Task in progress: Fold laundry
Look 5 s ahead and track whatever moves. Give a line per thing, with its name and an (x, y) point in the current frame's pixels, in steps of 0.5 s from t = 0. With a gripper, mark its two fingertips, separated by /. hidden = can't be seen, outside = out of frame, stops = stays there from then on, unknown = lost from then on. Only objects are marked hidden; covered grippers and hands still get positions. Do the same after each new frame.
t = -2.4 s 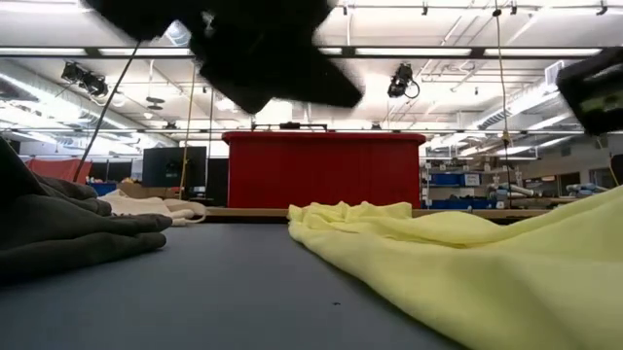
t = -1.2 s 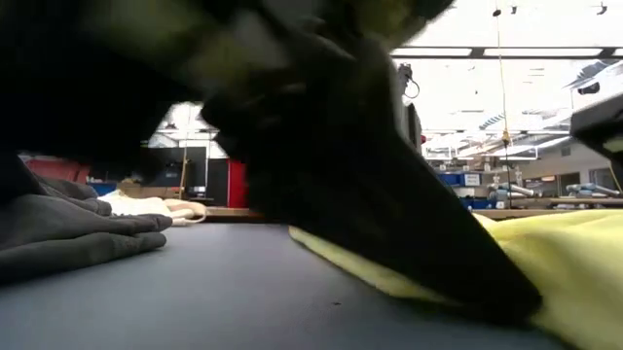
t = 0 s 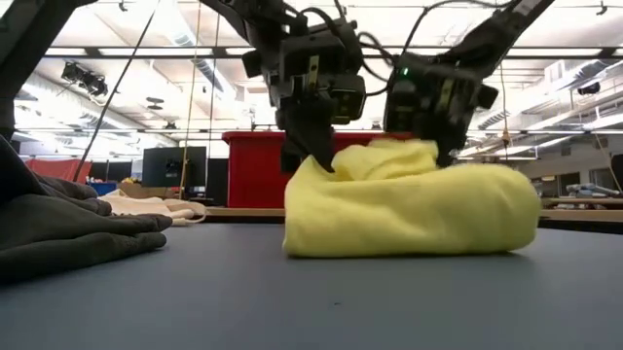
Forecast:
yellow cloth: (411, 206) (410, 209) (409, 211) (409, 214) (409, 218) (408, 219) (413, 223) (453, 192) (442, 192) (437, 208) (438, 209)
robot's left gripper: (333, 171)/(333, 170) (298, 183)/(303, 169) (342, 82)/(333, 57) (370, 183)/(371, 169) (333, 158)/(339, 149) (336, 166)/(338, 155) (318, 212)/(320, 212) (360, 179)/(363, 173) (337, 156)/(337, 155) (321, 186)/(327, 180) (349, 116)/(349, 96)
robot's right gripper: (413, 174)/(412, 178) (399, 178)/(409, 196) (423, 111)/(424, 139) (443, 146)/(448, 168) (452, 158)/(449, 172) (484, 116)/(447, 124) (502, 257)/(460, 242) (582, 190)/(576, 193) (454, 146)/(454, 148) (444, 192)/(446, 202) (447, 102)/(441, 120)

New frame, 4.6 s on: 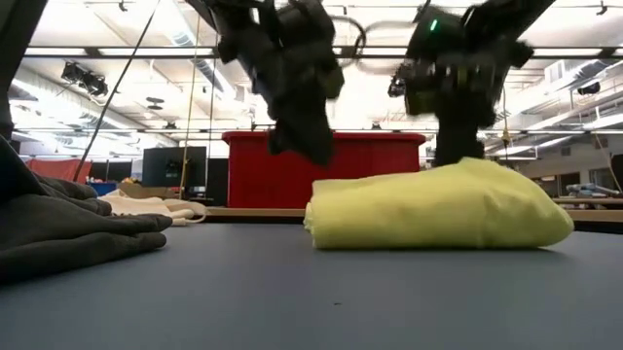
yellow cloth: (438, 209) (438, 209) (438, 213) (438, 217) (463, 209) (469, 184) (458, 192) (450, 206) (445, 206) stops
robot's left gripper: (327, 167)/(334, 156) (361, 136)/(361, 117) (359, 215)/(371, 213) (366, 178)/(371, 181) (360, 246)/(370, 247) (391, 49)/(391, 48) (368, 157)/(368, 156) (359, 169)/(364, 162) (331, 102)/(334, 93) (334, 86)/(338, 72) (335, 106)/(346, 88)
robot's right gripper: (438, 165)/(440, 179) (456, 120)/(449, 137) (477, 193)/(474, 203) (494, 142)/(472, 151) (530, 251)/(515, 252) (571, 63)/(568, 68) (475, 180)/(475, 182) (450, 189)/(464, 196) (412, 133)/(422, 147) (435, 221)/(441, 224) (432, 204)/(434, 205)

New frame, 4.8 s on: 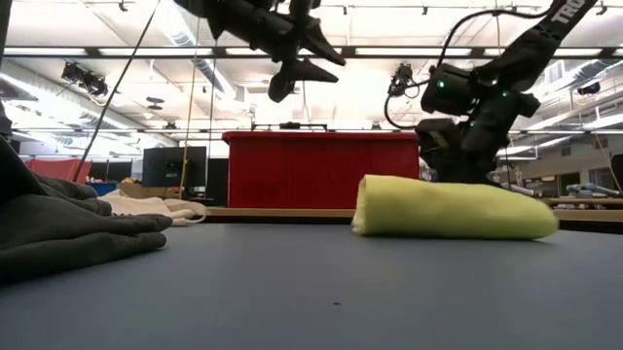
yellow cloth: (450, 209) (436, 208) (436, 208) (422, 208) (408, 208) (356, 180) (207, 125) (29, 80) (15, 148) (24, 117) (24, 117)
robot's left gripper: (338, 79)/(344, 63) (314, 129)/(329, 102) (287, 203)/(321, 168) (309, 254)/(346, 218) (321, 241)/(337, 228) (331, 209)/(332, 209) (200, 74)/(200, 74) outside outside (41, 73)/(40, 55) (76, 148)/(76, 131)
robot's right gripper: (438, 218)/(440, 219) (391, 120)/(394, 133) (462, 143)/(474, 167) (470, 175)/(492, 199) (429, 217)/(452, 244) (390, 205)/(393, 209) (274, 62)/(275, 67) (56, 35)/(59, 44) (7, 120)/(29, 160) (138, 102)/(173, 146) (283, 90)/(300, 106)

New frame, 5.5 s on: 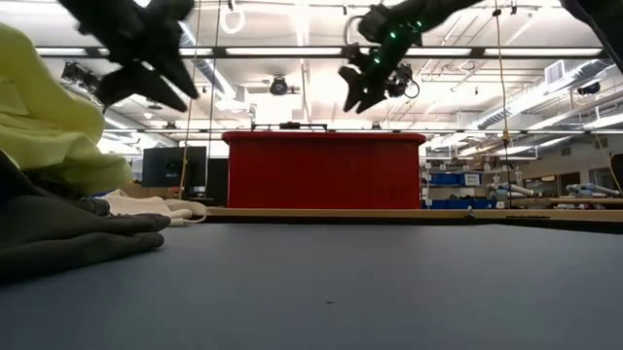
red plastic bin: (324, 170) (324, 170) (326, 169) (338, 164) (350, 162) (341, 168) (330, 168) (330, 168) (330, 168) (330, 168) (324, 166)
robot's left gripper: (187, 110)/(198, 98) (228, 88)/(238, 81) (247, 93)/(255, 84) (294, 79)/(303, 78) (272, 137)/(280, 138) (291, 150)/(299, 146) (325, 131)/(332, 124) (310, 119)/(318, 113) (262, 142)/(270, 139) (254, 147)/(262, 144) (281, 138)/(287, 133)
robot's right gripper: (344, 110)/(356, 112) (370, 126)/(382, 126) (376, 142)/(388, 145) (386, 120)/(396, 126) (379, 91)/(390, 100) (392, 112)/(404, 117) (388, 147)/(397, 154) (385, 147)/(392, 150) (380, 81)/(384, 92) (387, 51)/(387, 65) (428, 114)/(433, 117)

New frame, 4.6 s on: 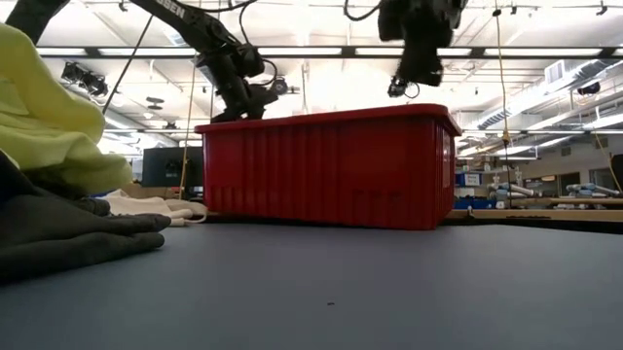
yellow cloth: (24, 117) (24, 117) (24, 117) (24, 117) (29, 124) (34, 132) stops
red plastic bin: (330, 168) (323, 166) (316, 163) stops
white textured cloth: hidden hidden hidden hidden hidden hidden hidden (325, 36) (411, 19) (434, 129) (434, 151)
robot's left gripper: (255, 147)/(263, 144) (288, 136)/(294, 130) (298, 132)/(305, 127) (258, 167)/(267, 164) (227, 190)/(246, 184) (235, 208)/(239, 207) (276, 77)/(278, 76) outside (383, 2)/outside (400, 124)/(421, 99) outside
robot's right gripper: (402, 72)/(402, 83) (434, 120)/(439, 121) (411, 101)/(416, 106) (397, 90)/(403, 95) (392, 105)/(399, 115) (390, 106)/(398, 117) (382, 93)/(391, 105) (399, 55)/(410, 67) (431, 46)/(440, 58) (442, 49)/(449, 61) (435, 69)/(440, 82)

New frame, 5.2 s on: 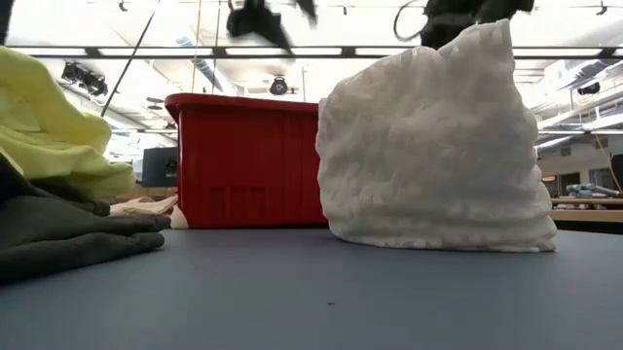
white textured cloth: (433, 148) (433, 148) (433, 148) (433, 148) (434, 148) (432, 157) (414, 173) (387, 187) (378, 194) (368, 200) (362, 204)
robot's left gripper: (294, 53)/(315, 18) (261, 147)/(276, 141) (277, 144)/(289, 144) (307, 135)/(316, 124) (316, 164)/(324, 150) (294, 94)/(299, 62) (274, 72)/(278, 43) (279, 77)/(281, 53) (300, 109)/(306, 80) (305, 122)/(306, 121) (260, 145)/(267, 141)
robot's right gripper: (432, 99)/(438, 112) (409, 135)/(417, 147) (391, 125)/(401, 132) (431, 140)/(434, 157) (517, 200)/(502, 208) (485, 232)/(479, 231) (534, 76)/(533, 78) (401, 79)/(402, 80) (397, 88)/(398, 89) (377, 95)/(377, 96) (404, 122)/(421, 137)

